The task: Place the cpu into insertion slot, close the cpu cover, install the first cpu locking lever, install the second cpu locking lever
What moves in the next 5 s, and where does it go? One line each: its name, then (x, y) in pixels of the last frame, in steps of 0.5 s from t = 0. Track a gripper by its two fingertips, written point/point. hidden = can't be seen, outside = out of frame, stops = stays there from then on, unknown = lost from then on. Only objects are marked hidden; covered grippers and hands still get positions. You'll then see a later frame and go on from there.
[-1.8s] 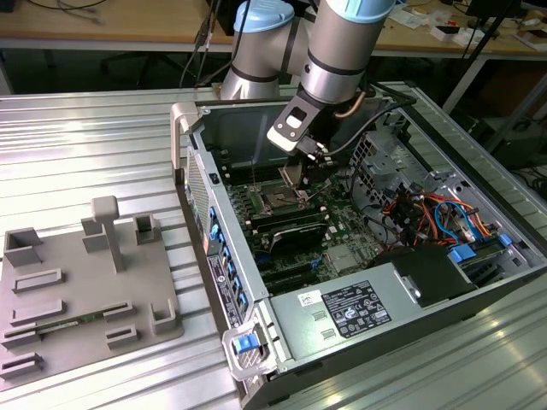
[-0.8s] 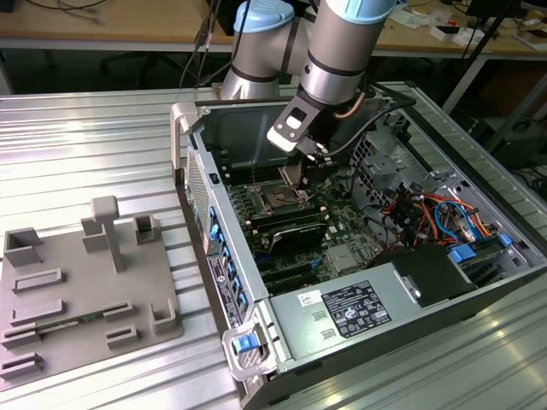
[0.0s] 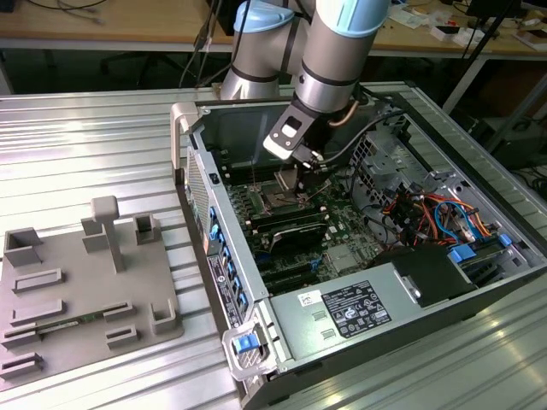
metal CPU socket cover: (289, 183) (287, 185) (285, 186) (283, 188) (282, 190) stops
gripper: (301, 188)/(290, 169) (296, 186)/(286, 168) (293, 191)/(283, 172) (291, 194)/(281, 176) (290, 196)/(280, 178) stops

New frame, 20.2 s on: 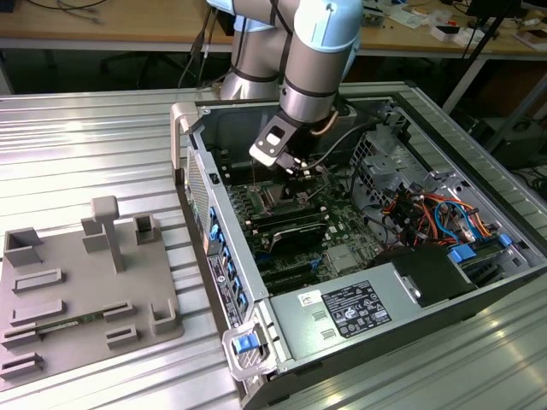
gripper: (290, 195)/(281, 177) (288, 189)/(283, 180) (286, 185)/(286, 185) (286, 185)/(286, 184) (286, 185)/(286, 184) (286, 185)/(286, 184) (290, 184)/(290, 184) (291, 182)/(291, 182) (293, 177)/(293, 177) (295, 173)/(295, 173) (308, 170)/(308, 170)

